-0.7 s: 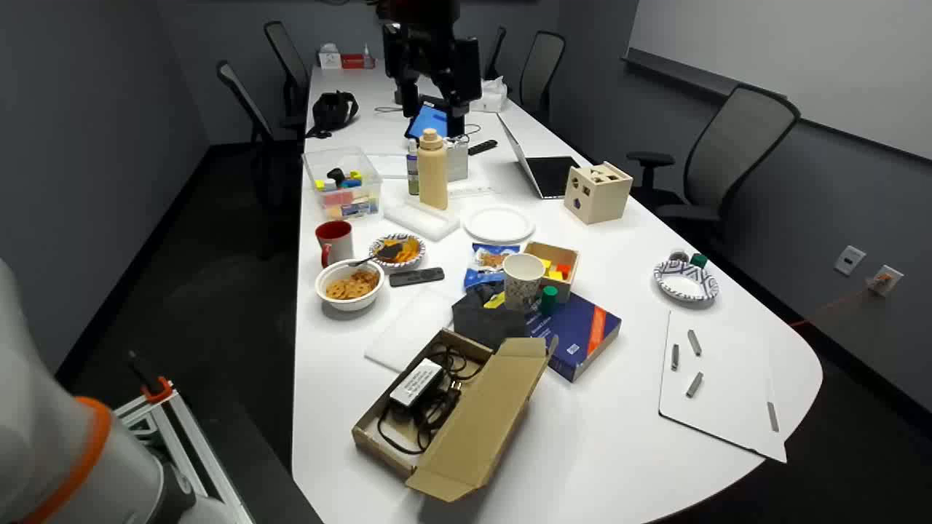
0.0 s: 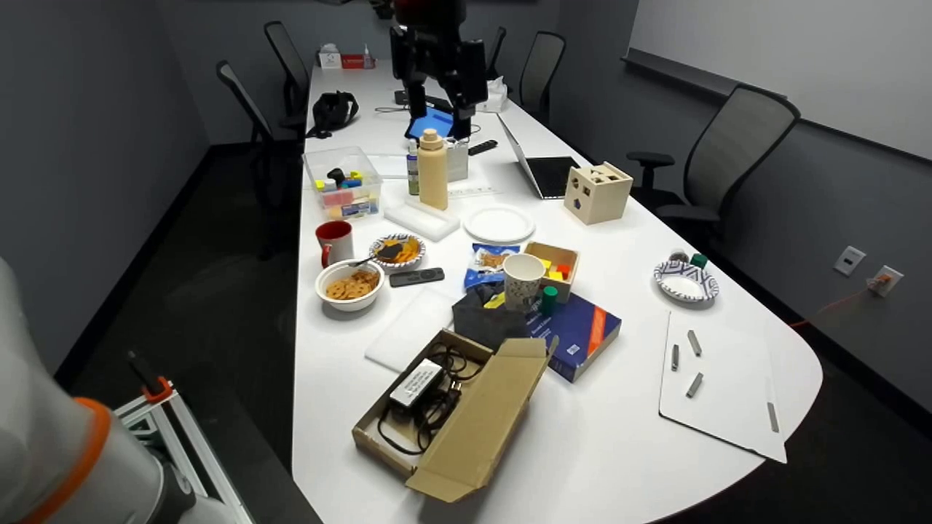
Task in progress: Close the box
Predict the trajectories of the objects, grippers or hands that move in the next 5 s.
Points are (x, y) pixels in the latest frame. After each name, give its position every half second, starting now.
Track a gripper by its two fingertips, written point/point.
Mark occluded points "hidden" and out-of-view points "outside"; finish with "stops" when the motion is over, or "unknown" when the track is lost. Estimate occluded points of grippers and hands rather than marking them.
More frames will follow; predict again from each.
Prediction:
brown cardboard box: (450, 412) (450, 412) (450, 412) (450, 412) (450, 412) (450, 412) (450, 412) (446, 409) (437, 403) (425, 396) (416, 392)
gripper: (463, 138)/(422, 120) (557, 195)/(523, 159) (595, 327)/(581, 273) (572, 390)/(575, 336) (560, 411)/(576, 363) (543, 417)/(563, 373) (519, 441)/(540, 396) (498, 437)/(520, 393) (495, 413)/(513, 370) (471, 406)/(484, 359) (452, 397)/(457, 351)

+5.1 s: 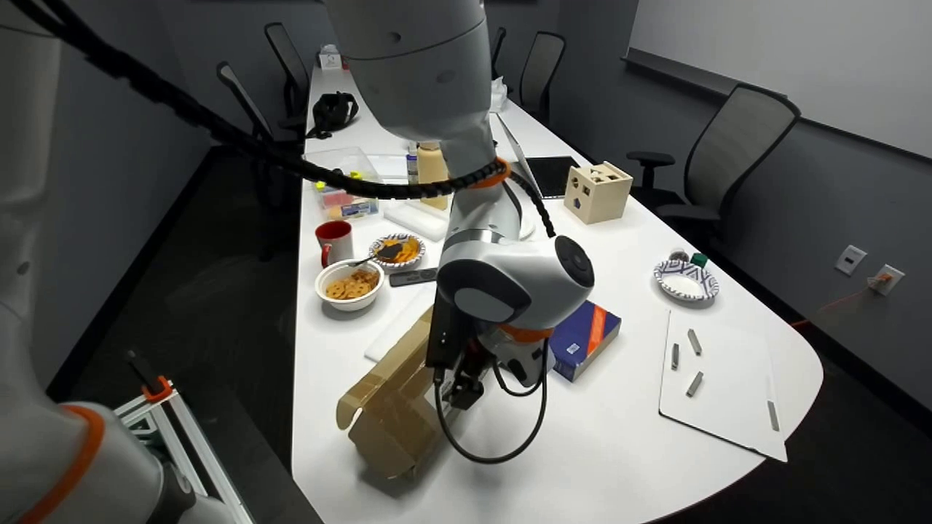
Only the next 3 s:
brown cardboard box: (414, 393) (410, 406) (408, 412) (405, 423) (404, 431) (413, 423) (416, 417)
gripper: (447, 399)/(451, 353) (429, 411)/(427, 366) (425, 419)/(417, 375) (423, 442)/(404, 400) (431, 445)/(406, 408) (440, 435)/(416, 397) (453, 382)/(432, 345)

